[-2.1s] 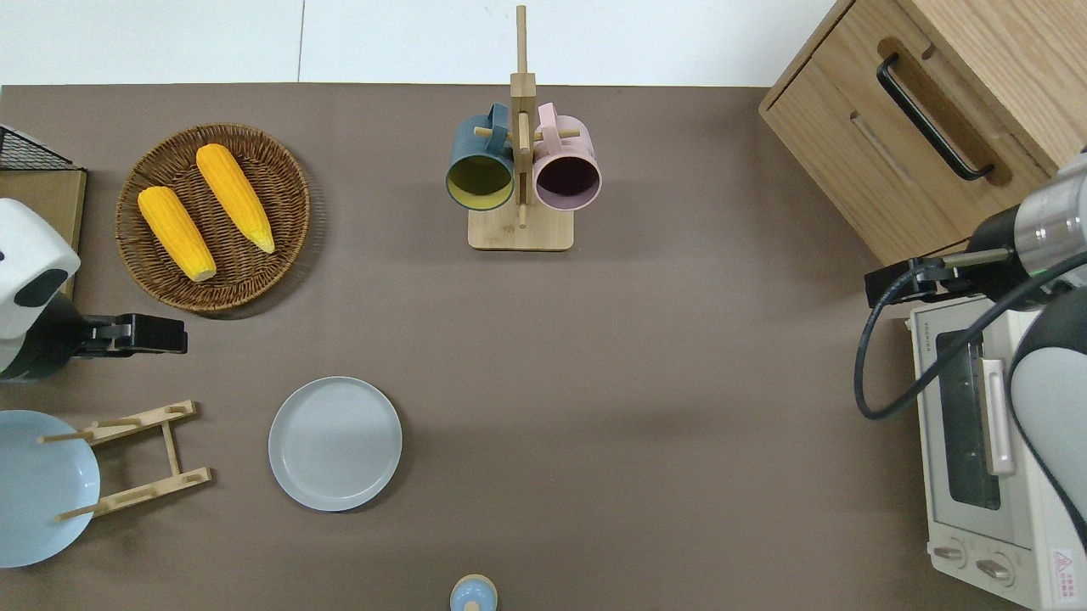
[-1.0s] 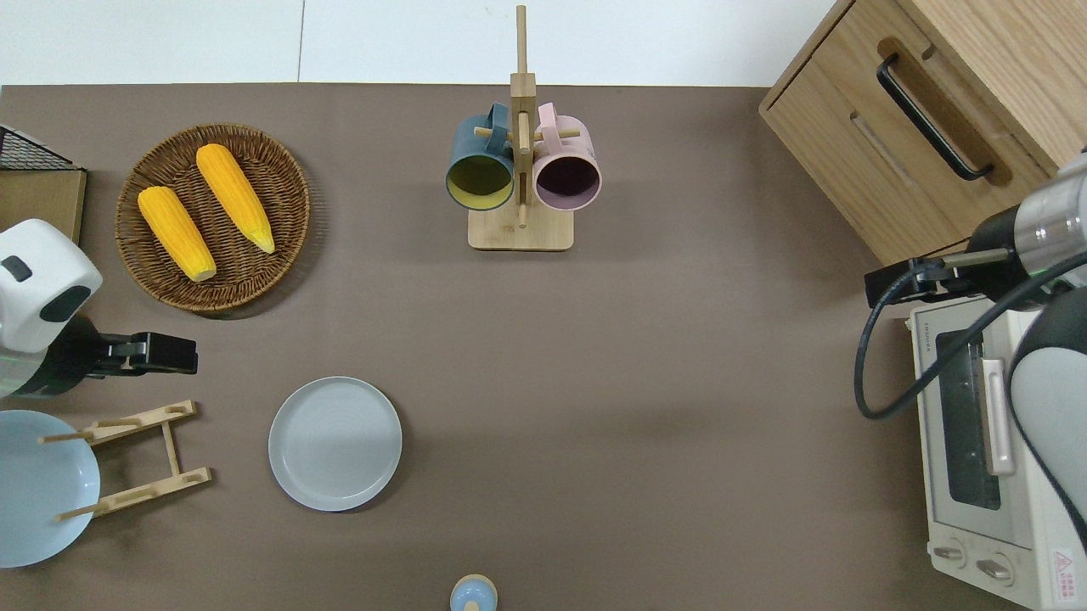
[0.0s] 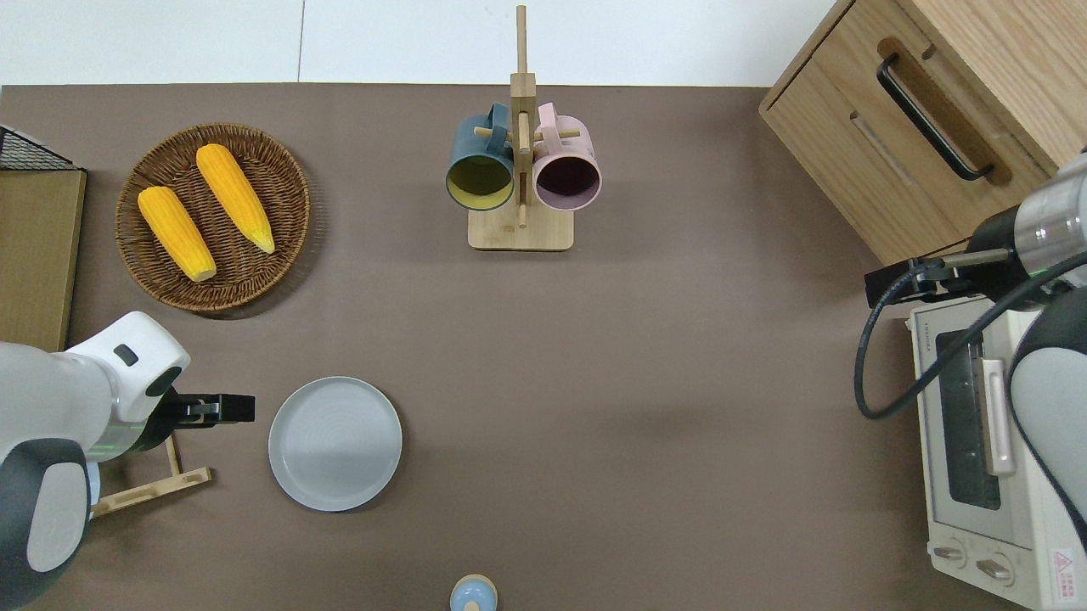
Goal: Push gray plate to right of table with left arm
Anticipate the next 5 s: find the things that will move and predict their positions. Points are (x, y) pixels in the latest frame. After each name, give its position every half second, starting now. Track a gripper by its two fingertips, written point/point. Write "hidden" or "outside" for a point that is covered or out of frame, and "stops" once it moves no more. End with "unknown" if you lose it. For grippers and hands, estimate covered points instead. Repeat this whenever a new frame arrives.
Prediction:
gray plate: (335, 443) (335, 443) (335, 443) (335, 443) (335, 443) (335, 443) (336, 443) (339, 443) (353, 442) (392, 439) (475, 436)
robot's left gripper: (244, 416)/(170, 422) (264, 433)/(194, 438) (284, 448)/(218, 452) (295, 449)/(233, 453) (304, 452)/(243, 456) (303, 453)/(247, 457) (279, 452)/(278, 452) (279, 451)/(278, 452) (308, 448)/(307, 448) (356, 448)/(354, 449) (416, 451)/(415, 451)

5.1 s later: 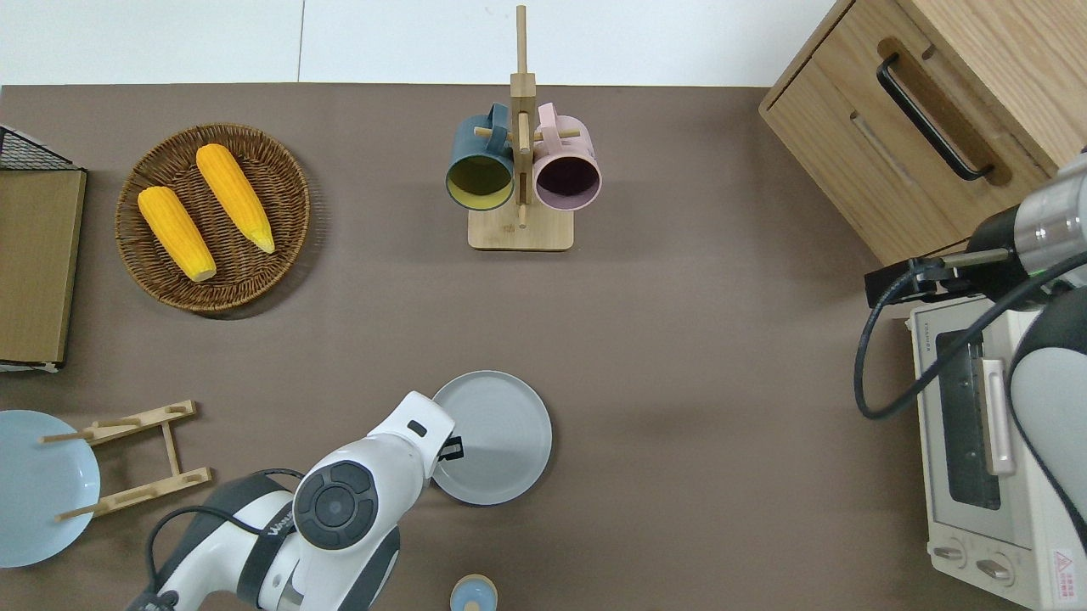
gray plate: (487, 436) (515, 436) (554, 434) (608, 429) (648, 418) (671, 406) stops
robot's left gripper: (422, 451)/(421, 451) (473, 453)/(472, 454) (519, 453)/(518, 453) (574, 445)/(573, 446) (611, 429)/(610, 429) (617, 427)/(616, 427) (647, 418)/(607, 432) (648, 416)/(593, 436) (624, 402)/(567, 419) (587, 400)/(525, 414) (500, 387)/(433, 398)

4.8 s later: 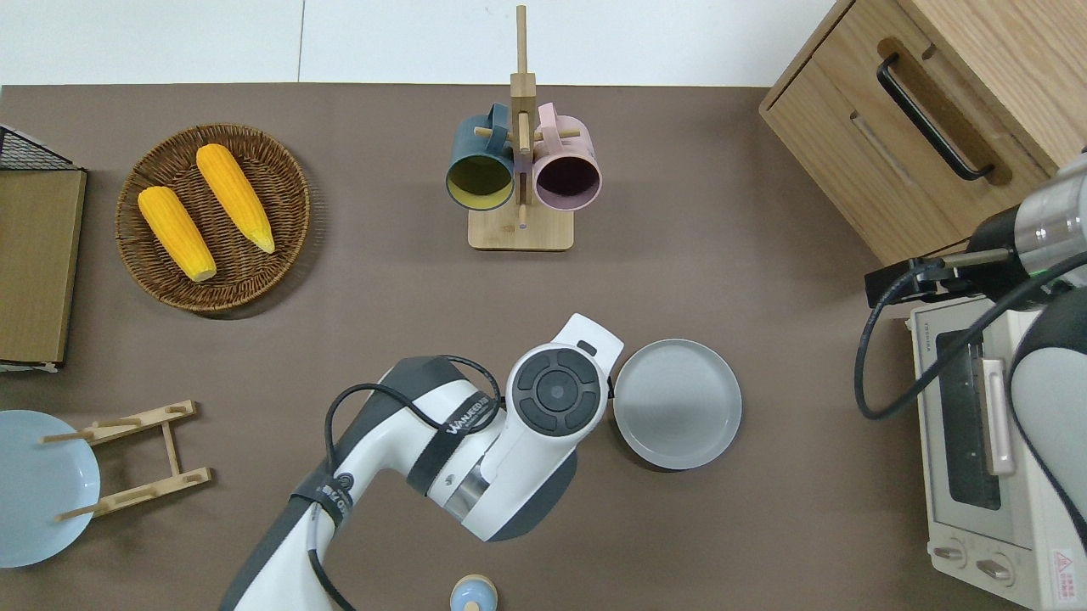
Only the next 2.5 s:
robot's left gripper: (542, 394)/(477, 405) (437, 383)/(365, 391) (334, 380)/(259, 385) (223, 393)/(140, 392) (155, 396)/(68, 392) (138, 380)/(46, 375)

